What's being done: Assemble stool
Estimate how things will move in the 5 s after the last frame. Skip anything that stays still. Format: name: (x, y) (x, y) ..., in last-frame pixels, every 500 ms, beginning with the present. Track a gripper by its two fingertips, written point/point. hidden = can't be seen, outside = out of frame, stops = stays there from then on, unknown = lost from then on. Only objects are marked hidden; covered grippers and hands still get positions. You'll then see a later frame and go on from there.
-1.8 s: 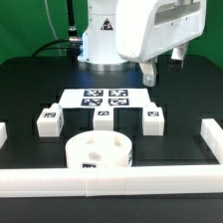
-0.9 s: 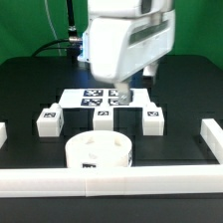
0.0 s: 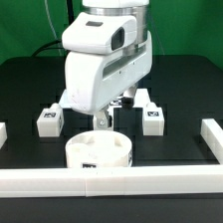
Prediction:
round white stool seat: (99, 151) (99, 151) (100, 150) (102, 149) (102, 148) (126, 149) (154, 151) (173, 151) (186, 150) stops
gripper: (107, 126)/(125, 109) (102, 142)/(120, 124) (97, 151)/(116, 132) (101, 147)/(112, 136) (102, 146)/(111, 136) (120, 146)/(128, 137) (155, 152)/(160, 142) (173, 152)/(180, 142) (190, 150)/(198, 140) (187, 154)/(200, 137) (180, 136)/(197, 117)

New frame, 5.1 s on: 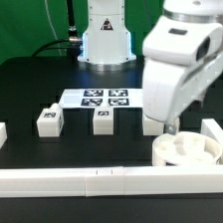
gripper: (176, 130)/(193, 112) (136, 134)/(153, 116) (136, 134)/(156, 116) (131, 122)/(165, 114) (134, 119)/(173, 117) (136, 116)/(174, 115) (137, 114)/(174, 114) (133, 114)/(169, 114) (139, 117)/(168, 116) (148, 120)/(166, 120) (153, 95)/(172, 94)

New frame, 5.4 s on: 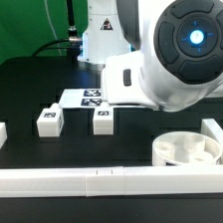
white stool leg with tags: hidden (175, 88) (187, 85) (196, 89) (205, 92) (198, 102) (195, 108) (198, 112) (203, 118) (207, 122) (207, 127)
gripper: (153, 96)/(173, 95) (168, 81)/(189, 79) (174, 86)/(196, 84) (185, 85)/(209, 82) (191, 84)/(218, 80) (188, 92)/(213, 89) (180, 102)/(204, 99) (188, 104)/(211, 101) (188, 108)/(211, 106) (195, 113)/(217, 110) (195, 118)/(216, 115)

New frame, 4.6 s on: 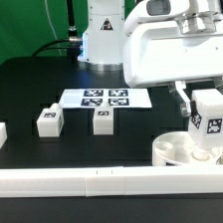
white stool leg with tags: (208, 123) (207, 128) (204, 129) (200, 131) (200, 132) (200, 132) (200, 132) (200, 132) (200, 131) (205, 131) (210, 131)
gripper: (195, 114)/(217, 111) (194, 120)/(216, 116) (192, 124)/(214, 122) (183, 125)/(221, 120) (185, 104)/outside (182, 106)/outside (185, 114)/outside (182, 117)/outside (190, 120)/(215, 112) (192, 119)/(216, 114) (197, 116)/(221, 117)

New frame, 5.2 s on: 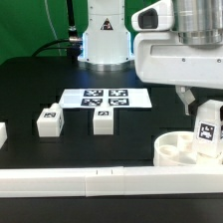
white stool leg with tags: (212, 131) (213, 132) (215, 133) stops
gripper: (199, 115)/(221, 118) (205, 113)/(221, 121) (211, 113)/(221, 122) (214, 109)/outside (210, 102)/outside (207, 104)/outside (207, 107)/outside (215, 110)/outside (216, 113)/outside (217, 120)/outside (219, 124)/(221, 105)

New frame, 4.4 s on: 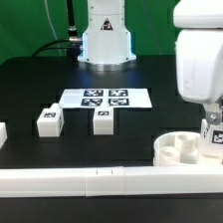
white stool leg with tags: (217, 133) (216, 133) (216, 133) (216, 134) (216, 135) (215, 135) (213, 135) (210, 134) (209, 133) (210, 133) (205, 133)
gripper: (218, 119)/outside (219, 124)/(221, 105) (214, 124)/(217, 112) (210, 123)/(218, 113) (205, 122)/outside (203, 119)/outside (202, 117)/outside (205, 116)/outside (212, 115)/outside (220, 115)/(221, 123) (221, 114)/(221, 124)

